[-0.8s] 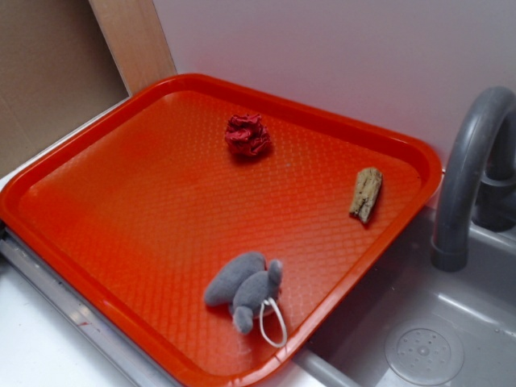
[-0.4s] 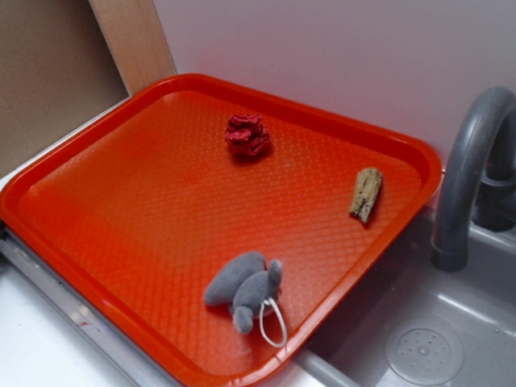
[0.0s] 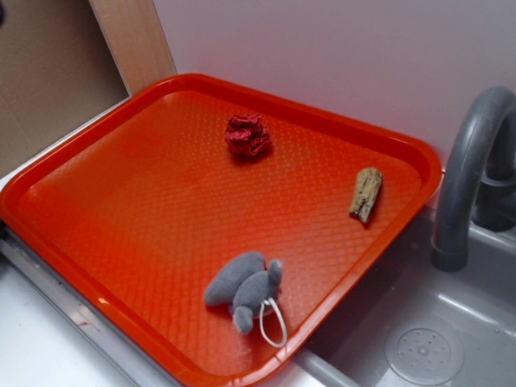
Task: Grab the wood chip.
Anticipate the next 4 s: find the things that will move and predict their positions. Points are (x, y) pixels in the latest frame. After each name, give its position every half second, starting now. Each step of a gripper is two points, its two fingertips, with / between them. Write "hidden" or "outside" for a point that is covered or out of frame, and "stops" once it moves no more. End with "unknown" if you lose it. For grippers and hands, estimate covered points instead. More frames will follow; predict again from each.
wood chip: (366, 194) (366, 194) (366, 194) (366, 194) (364, 191) (361, 189) (360, 192) (270, 156) (140, 65)
robot's right gripper: outside (63, 24)/(108, 20) (211, 84)/(270, 83) (299, 148)/(362, 159) (341, 191)/(406, 211) (363, 199)/(413, 216) (369, 211)/(404, 226) (304, 161)/(334, 177) (176, 36)/(198, 47)

